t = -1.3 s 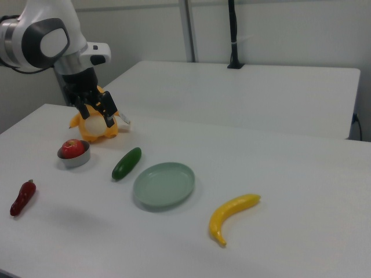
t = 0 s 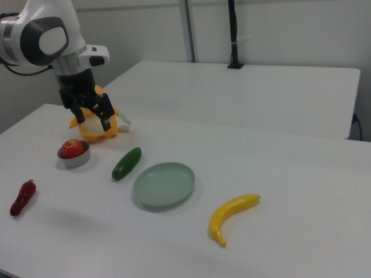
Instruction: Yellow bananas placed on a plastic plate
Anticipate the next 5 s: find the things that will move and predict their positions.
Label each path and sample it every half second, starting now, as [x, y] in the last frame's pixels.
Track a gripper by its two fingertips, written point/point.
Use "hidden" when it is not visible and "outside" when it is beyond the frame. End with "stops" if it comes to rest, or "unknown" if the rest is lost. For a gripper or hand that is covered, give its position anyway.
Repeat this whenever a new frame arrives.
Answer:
yellow banana: [228, 213] [228, 213] [228, 213] [228, 213] [228, 213] [228, 213] [232, 213] [236, 212] [223, 194] [208, 181] [188, 179]
robot gripper: [81, 123]/[107, 130] [101, 127]/[126, 134] [121, 131]/[145, 139] [173, 156]/[198, 166] [191, 179]/[216, 189] [206, 202]/[231, 212] [217, 211]/[235, 220] [223, 213]/[234, 220] [211, 196]/[222, 203] [195, 182]/[208, 189] [173, 175]/[189, 182]

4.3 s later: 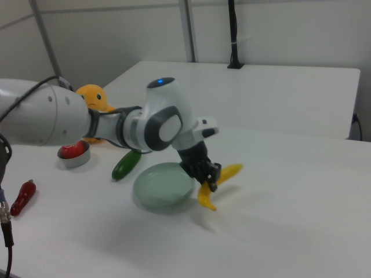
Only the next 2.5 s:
yellow banana: [215, 182] [195, 180] [175, 178] [167, 177] stops
robot gripper: [203, 185]/[214, 191] [181, 178]/[195, 184] [158, 171]/[177, 177] [140, 159]/[161, 165] [126, 143]/[148, 150] [111, 126]/[134, 134]

